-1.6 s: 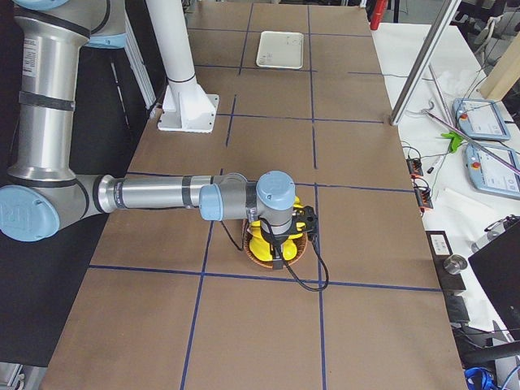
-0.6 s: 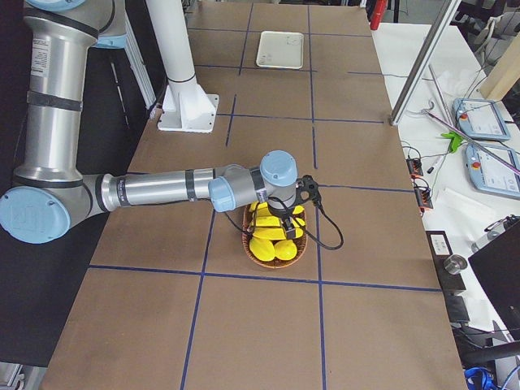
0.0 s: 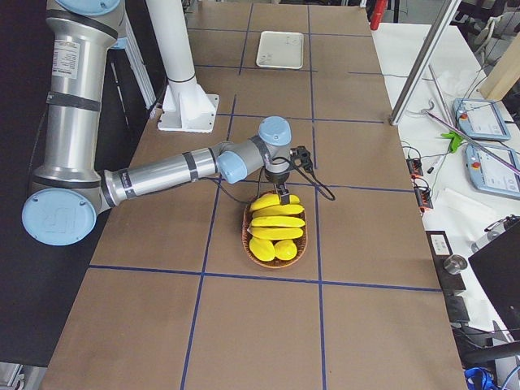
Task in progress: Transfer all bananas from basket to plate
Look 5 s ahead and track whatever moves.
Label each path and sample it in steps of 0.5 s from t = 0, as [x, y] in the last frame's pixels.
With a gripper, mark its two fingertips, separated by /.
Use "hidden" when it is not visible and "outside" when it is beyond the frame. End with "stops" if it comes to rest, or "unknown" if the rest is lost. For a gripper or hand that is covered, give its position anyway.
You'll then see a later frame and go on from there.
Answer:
yellow banana: [275, 200] [275, 199] [276, 198] [276, 197] [277, 194] [279, 192] [291, 171] [303, 145] [305, 111] [302, 95] [299, 82]
robot's left gripper: outside outside outside outside outside outside outside outside outside/[299, 1] [302, 11]/[302, 13] [298, 35]/[302, 36]
robot's right gripper: [274, 183]/[283, 204] [266, 183]/[273, 203] [258, 192]/[265, 211] [255, 198]/[262, 215] [257, 203]/[260, 210] [258, 198]/[261, 206] [266, 180]/[269, 189] [283, 152]/[286, 160] [285, 118]/[286, 126] [281, 97]/[281, 105] [278, 86]/[279, 93]

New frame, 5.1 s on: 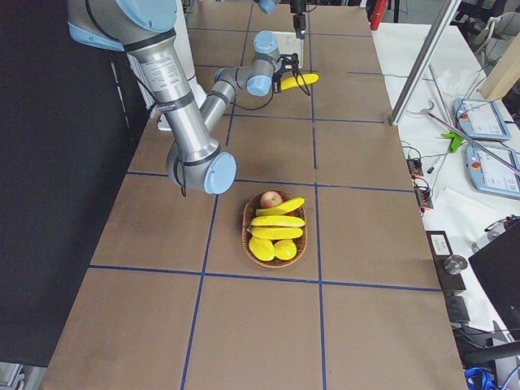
yellow banana: [298, 80] [295, 73] [292, 67] [292, 65] [291, 62] [291, 62] [291, 62] [291, 62] [292, 60] [291, 48] [290, 38]
robot's left gripper: [298, 38]/[301, 39] [297, 48]/[305, 46] [293, 55]/[302, 53] [289, 63]/[298, 61] [290, 65]/[297, 64] [291, 66]/[297, 65] [293, 67]/[296, 66] [293, 67]/[297, 66] [296, 62]/[300, 62] [299, 50]/[303, 50] [292, 41]/[295, 43]
robot's right gripper: [279, 84]/[279, 92] [277, 76]/[278, 83] [274, 69]/[274, 76] [273, 65]/[274, 73] [272, 64]/[273, 72] [271, 65]/[271, 72] [271, 65]/[271, 74] [271, 59]/[272, 77] [276, 65]/[276, 83] [284, 82]/[282, 100] [284, 94]/[284, 110]

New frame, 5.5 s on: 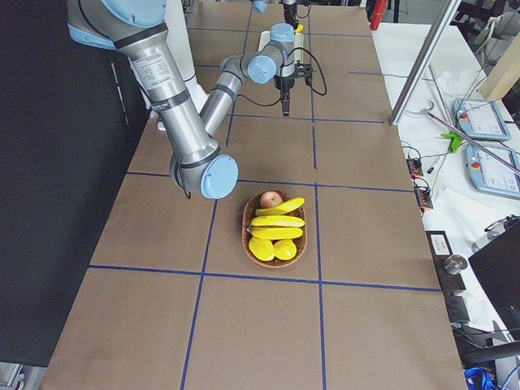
robot's left gripper: [289, 32]/[291, 35] [289, 34]/[291, 36] [290, 34]/[293, 38] [292, 23]/[296, 28] [297, 18]/[299, 21] stops
robot's right gripper: [285, 100]/[286, 116] [284, 101]/[285, 116] [284, 101]/[285, 116] [281, 108]/[283, 123] [276, 131]/[281, 147] [272, 157]/[279, 173] [266, 185]/[274, 202] [266, 205]/[272, 221] [263, 210]/[268, 225] [261, 213]/[266, 228] [259, 216]/[264, 229]

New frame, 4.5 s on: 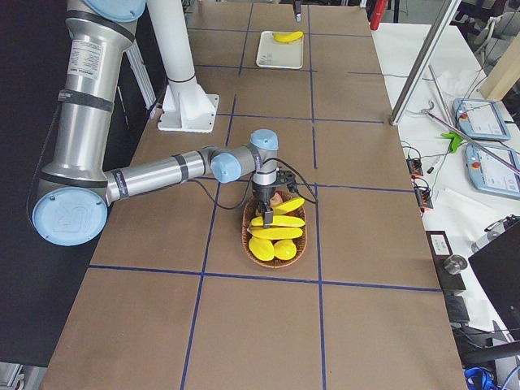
yellow banana: [278, 221] [277, 218] [276, 215] [278, 200] [280, 180] [289, 143] [297, 108] [297, 90] [298, 76] [296, 70] [295, 63]
robot's left gripper: [295, 20]/[297, 22] [295, 20]/[297, 22] [295, 20]/[297, 23] [295, 20]/[297, 23] [295, 20]/[297, 23] [297, 21]/[299, 24] [305, 21]/[308, 22] [307, 28]/[313, 26] [306, 38]/[317, 34] [300, 55]/[312, 51] [298, 60]/[310, 56]
robot's right gripper: [261, 213]/[266, 228] [259, 216]/[264, 229] [261, 218]/[263, 226] [261, 210]/[264, 217] [263, 189]/[265, 195] [276, 152]/[279, 159] [282, 113]/[283, 120] [280, 93]/[281, 100] [282, 76]/[282, 83] [281, 65]/[280, 72] [278, 62]/[278, 69]

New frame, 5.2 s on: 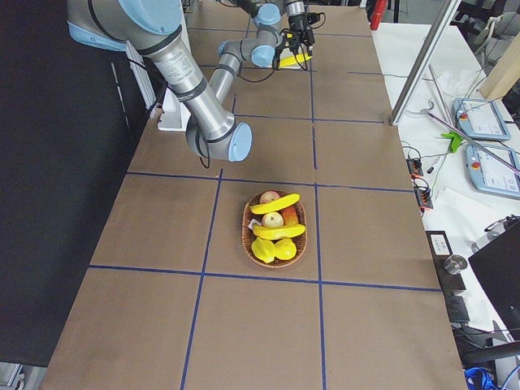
yellow banana: [294, 60] [294, 60] [294, 60] [293, 59] [292, 54] [290, 46] [288, 39] stops
robot's left gripper: [297, 62]/[309, 59] [298, 65]/[305, 63] [298, 66]/[303, 64] [298, 65]/[302, 64] [305, 56]/[309, 55] [305, 43]/[309, 42] [297, 37]/[301, 38] [296, 39]/[299, 40] [296, 33]/[302, 36] [300, 19]/[308, 19] [301, 17]/[308, 17]
robot's right gripper: [278, 62]/[277, 69] [278, 62]/[277, 69] [278, 62]/[277, 69] [279, 55]/[278, 72] [284, 61]/[283, 80] [292, 86]/[292, 104] [296, 112]/[299, 129] [296, 129]/[302, 146] [296, 135]/[302, 152] [293, 156]/[303, 174] [282, 183]/[292, 203]

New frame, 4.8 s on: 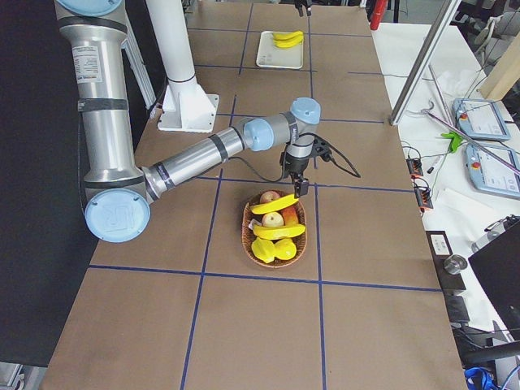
yellow banana: [275, 205] [275, 205] [275, 205] [275, 205] [276, 204] [276, 202] [277, 201] [281, 180] [286, 153] [289, 123] [291, 93]
robot's left gripper: [301, 17]/[308, 17] [300, 18]/[307, 17] [299, 20]/[306, 20] [298, 21]/[305, 21] [298, 21]/[305, 21] [298, 22]/[305, 22] [297, 22]/[304, 22] [297, 22]/[303, 22] [296, 29]/[301, 28] [298, 40]/[303, 38] [302, 49]/[310, 45]
robot's right gripper: [286, 176]/[297, 194] [276, 186]/[283, 206] [266, 187]/[270, 206] [261, 194]/[265, 211] [260, 200]/[264, 215] [261, 205]/[264, 218] [262, 206]/[264, 213] [263, 186]/[266, 193] [274, 147]/[276, 154] [281, 107]/[282, 115] [278, 86]/[279, 94]

